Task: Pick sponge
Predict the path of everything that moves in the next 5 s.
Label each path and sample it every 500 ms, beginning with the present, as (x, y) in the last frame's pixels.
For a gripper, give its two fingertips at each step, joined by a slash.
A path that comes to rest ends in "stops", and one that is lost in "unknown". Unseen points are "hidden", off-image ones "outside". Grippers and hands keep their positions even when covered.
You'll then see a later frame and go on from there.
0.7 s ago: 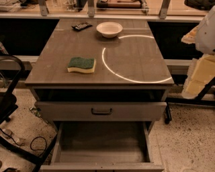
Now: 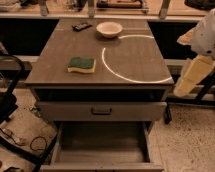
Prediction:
green and yellow sponge: (82, 65) (82, 65) (82, 65) (82, 65) (82, 65) (82, 65) (81, 64) (79, 63) (78, 62) (77, 62) (78, 54)
robot gripper: (177, 93)/(178, 41) (158, 83)/(163, 35) (138, 72)/(149, 30) (120, 65)/(134, 27) (100, 67)/(113, 33) (91, 70)/(103, 38) (87, 70)/(96, 44) (85, 68)/(91, 49) (83, 66)/(86, 54) (83, 66)/(85, 53) (84, 57)/(86, 45)

